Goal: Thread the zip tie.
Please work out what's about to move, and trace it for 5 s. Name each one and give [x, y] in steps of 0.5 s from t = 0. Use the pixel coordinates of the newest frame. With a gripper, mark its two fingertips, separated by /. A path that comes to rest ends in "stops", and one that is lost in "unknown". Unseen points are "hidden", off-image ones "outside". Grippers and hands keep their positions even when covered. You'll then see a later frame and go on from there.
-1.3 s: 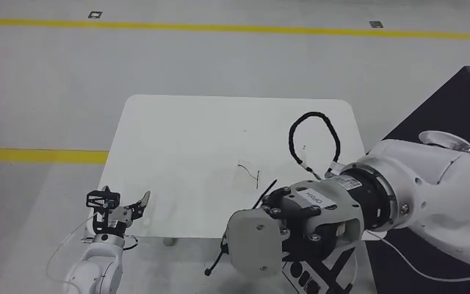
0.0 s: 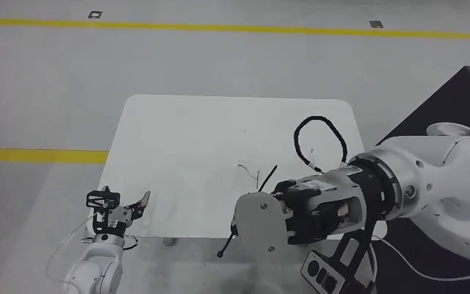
black zip tie: [247, 210] [260, 188] [274, 167] [288, 145] [291, 152] [291, 152] [301, 147] [307, 144] stops
robot's left gripper: [105, 188]/[153, 193] [105, 188]/[153, 193] [106, 188]/[153, 193] [106, 188]/[153, 193] [105, 188]/[153, 193] [124, 179]/[172, 191] [157, 164]/[203, 181] [168, 157]/[212, 178] [257, 133]/[282, 170] [259, 132]/[280, 171] [258, 133]/[269, 176]
robot's right gripper: [230, 227]/[231, 228] [315, 119]/[315, 119] [299, 140]/[299, 139] [279, 149]/[279, 149] [283, 158]/[283, 158] [284, 157]/[284, 157] [298, 149]/[299, 149] stops

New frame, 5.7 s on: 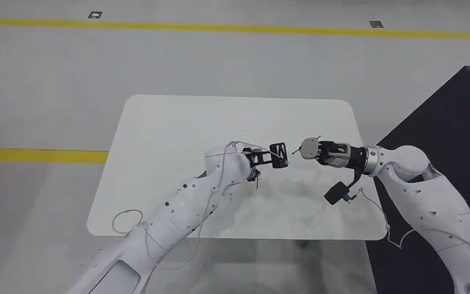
robot's left gripper: [255, 150]/[259, 175] [254, 162]/[257, 186] [256, 161]/[259, 186] [254, 165]/[255, 173] [256, 169]/[256, 180] [258, 171]/[258, 182] [259, 169]/[258, 183] [261, 170]/[259, 181] [259, 176]/[258, 180] [261, 172]/[260, 179] [262, 171]/[261, 180]

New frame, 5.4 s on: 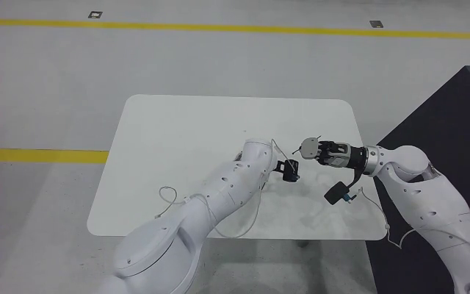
robot's left gripper: [261, 176]/[261, 176] [261, 171]/[261, 171] [259, 165]/[257, 175] [251, 167]/[251, 172] [248, 175]/[249, 178] [253, 176]/[255, 184] [253, 172]/[253, 181] [255, 171]/[253, 182] [257, 170]/[254, 184] [255, 177]/[252, 189] [262, 174]/[258, 186]

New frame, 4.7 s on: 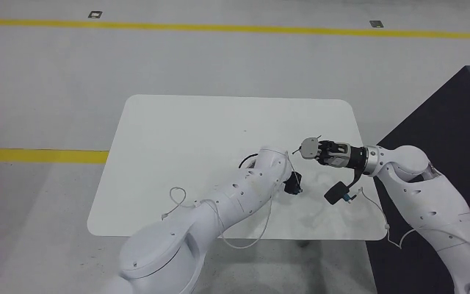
robot's left gripper: [260, 177]/[257, 189] [261, 176]/[258, 188] [259, 180]/[257, 187] [260, 181]/[260, 181] [265, 175]/[262, 185] [262, 179]/[260, 189] [262, 182]/[262, 183] [262, 178]/[262, 178] [263, 178]/[263, 178] [263, 160]/[263, 160] [262, 156]/[262, 156]

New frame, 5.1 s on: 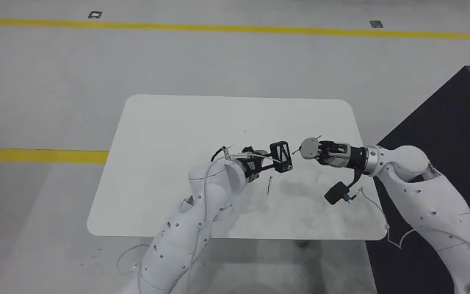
black zip tie: [307, 144] [315, 138] [312, 146] [308, 146] [304, 147] [301, 147] [301, 151] [298, 162] [295, 172] [295, 179] [299, 180]
curved black zip tie: hidden [253, 135] [260, 137] [266, 142] [271, 142] [273, 142] [272, 141] [269, 141] [267, 141] [268, 144] [272, 153]
robot's left gripper: [262, 156]/[262, 156] [249, 137]/[249, 138] [267, 138]/[267, 139] [269, 143]/[269, 144] [275, 144]/[275, 144] [276, 143]/[276, 143] [275, 141]/[275, 141] [274, 143]/[274, 144] [275, 144]/[275, 145] [264, 147]/[264, 147] [276, 157]/[276, 157]
robot's right gripper: [298, 149]/[298, 149] [307, 142]/[307, 142] [310, 151]/[310, 150] [303, 147]/[303, 146] [294, 153]/[294, 153] [298, 148]/[298, 147] [289, 159]/[289, 158] [288, 181]/[288, 181] [289, 180]/[289, 180] [294, 179]/[294, 178] [297, 176]/[297, 176]

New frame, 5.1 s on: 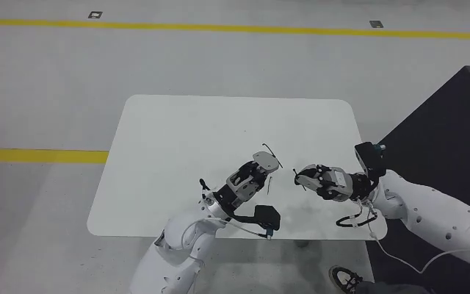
robot's right gripper: [295, 177]/[295, 177] [290, 178]/[290, 177] [290, 178]/[290, 177] [290, 178]/[290, 177] [290, 178]/[290, 177] [290, 178]/[290, 177] [290, 178]/[290, 177] [290, 178]/[290, 177] [289, 177]/[289, 177] [288, 172]/[288, 172] [288, 169]/[288, 169]

